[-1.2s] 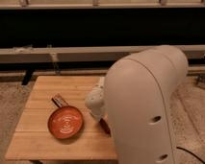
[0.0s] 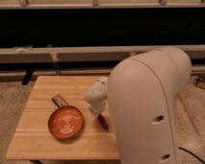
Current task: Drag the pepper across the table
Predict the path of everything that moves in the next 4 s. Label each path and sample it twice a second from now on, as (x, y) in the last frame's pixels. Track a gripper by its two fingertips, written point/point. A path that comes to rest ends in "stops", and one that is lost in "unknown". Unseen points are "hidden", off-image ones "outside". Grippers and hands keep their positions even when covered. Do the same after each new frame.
dark red pepper: (102, 121) (100, 118) (99, 115) (98, 112) (97, 110) (97, 109) (98, 109) stops
robot's right gripper: (95, 115)/(96, 113) (93, 113)/(94, 111) (92, 109)/(94, 108) (90, 106)/(92, 105) (89, 107)/(95, 101) (89, 105)/(94, 100) (89, 105)/(94, 99) stops

